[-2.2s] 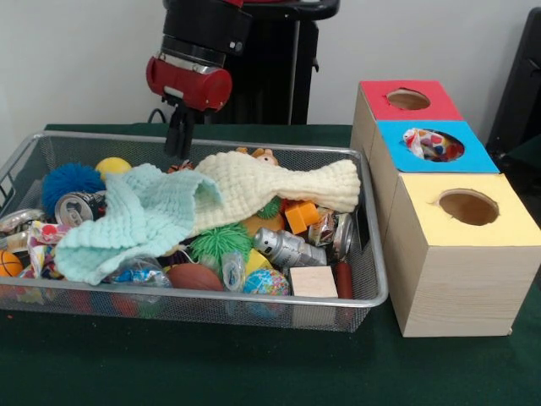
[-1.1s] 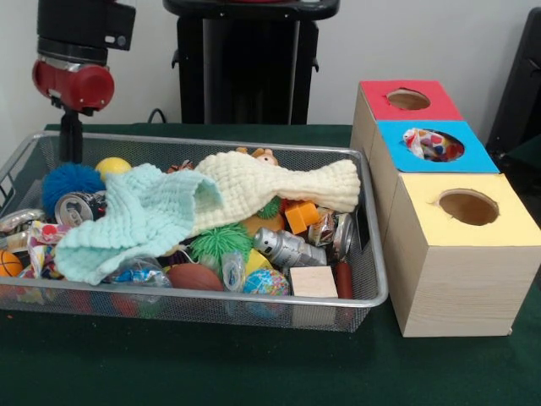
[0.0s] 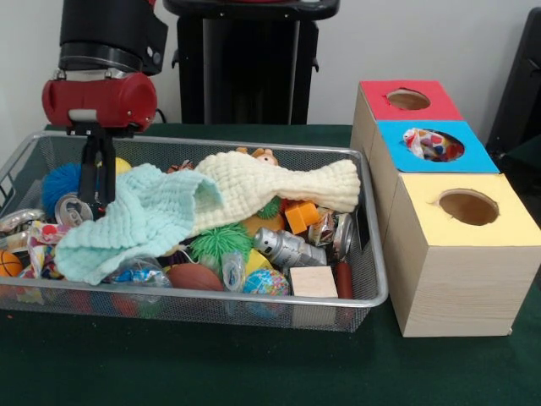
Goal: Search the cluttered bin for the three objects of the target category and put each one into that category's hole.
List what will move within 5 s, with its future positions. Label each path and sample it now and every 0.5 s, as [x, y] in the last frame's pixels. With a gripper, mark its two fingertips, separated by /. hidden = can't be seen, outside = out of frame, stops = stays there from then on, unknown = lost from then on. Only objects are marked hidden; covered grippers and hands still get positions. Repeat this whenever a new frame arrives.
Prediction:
gripper: [83, 200]/[83, 200] [79, 203]/[79, 203] [36, 207]/[36, 207] [12, 221]/[12, 221] [42, 239]/[42, 239] [71, 251]/[71, 251] [87, 260]/[67, 256] [86, 254]/[58, 248] [35, 220]/[7, 214] [45, 228]/[18, 222] [103, 250]/[76, 244]

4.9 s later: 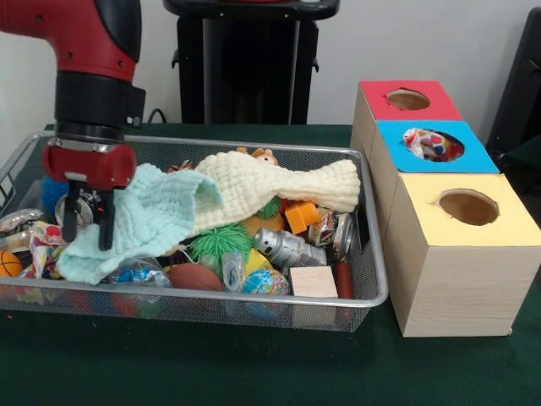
crushed dark soda can: [85, 210] [84, 211] [84, 211] [84, 211] [83, 212] [78, 211] [71, 209] [76, 211] stops
gripper: [93, 247]/[66, 241] [116, 257]/[90, 252] [81, 240]/[55, 235] [36, 214]/[12, 209] [88, 233]/[63, 229] [121, 241]/[95, 237] [84, 229]/[59, 223] [28, 207]/[5, 201] [32, 210]/[10, 204] [32, 212]/[10, 206] [21, 230]/outside

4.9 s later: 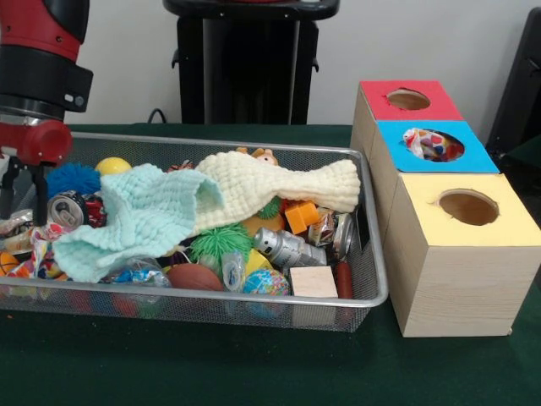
polka dot cloth: [46, 254] [46, 256] [45, 258] [46, 261] [46, 264] [46, 258] [65, 205] [108, 137] [141, 90] [212, 70] [314, 64]
gripper: [23, 225]/[1, 219] [23, 248]/[3, 242] [39, 255]/[19, 249] [43, 258]/[23, 252] [38, 267]/[38, 267] [37, 260]/[37, 260] [54, 190]/[54, 190] [96, 109]/[96, 109] [131, 62]/[131, 62] [200, 35]/[200, 35] [312, 36]/[312, 36]

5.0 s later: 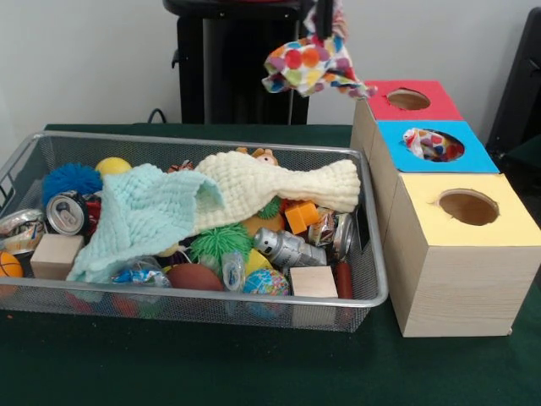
polka dot cloth: [314, 64] [363, 65] [388, 82] [396, 94] [389, 103] [395, 107] [432, 119] [440, 131] [430, 140] [431, 150] [444, 151]
gripper: [310, 36]/[310, 36] [355, 42]/[355, 42] [383, 61]/[383, 61] [395, 74]/[395, 74] [382, 85]/[382, 85] [385, 87]/[385, 87] [425, 95]/[425, 95] [436, 109]/[436, 109] [416, 123]/[416, 123] [423, 142]/[423, 142] [436, 142]/[436, 142]

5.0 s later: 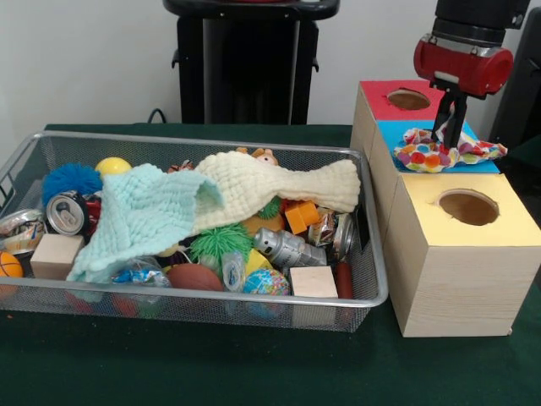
polka dot cloth: [444, 151] [445, 152] [448, 150] [458, 141] [456, 136] [448, 133] [443, 134] [440, 139] [439, 145] [436, 154] [438, 158]
gripper: [436, 142]/[436, 142] [435, 148]/[435, 148] [438, 145]/[438, 145] [452, 132]/[452, 132] [443, 124]/[443, 124] [420, 122]/[420, 122] [404, 134]/[404, 134] [403, 140]/[403, 140] [407, 153]/[407, 153] [406, 186]/[406, 186] [416, 183]/[416, 183]

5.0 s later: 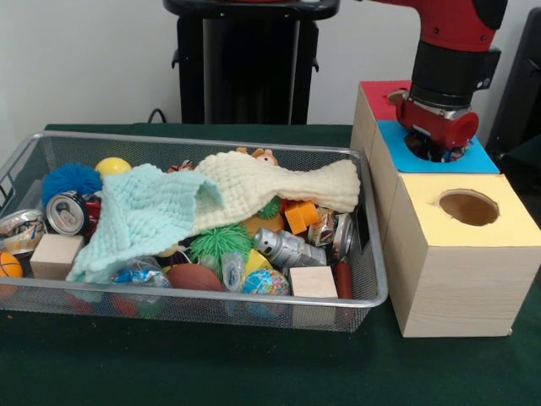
polka dot cloth: [438, 158] [440, 155] [440, 148] [440, 144] stops
gripper: [416, 183]/[416, 183] [410, 171]/[410, 171] [403, 157]/[403, 157] [404, 151]/[404, 151] [406, 144]/[406, 144] [410, 140]/[387, 127] [408, 112]/[385, 98] [417, 79]/[416, 78] [440, 77]/[440, 77] [436, 88]/[436, 88] [429, 106]/[429, 106]

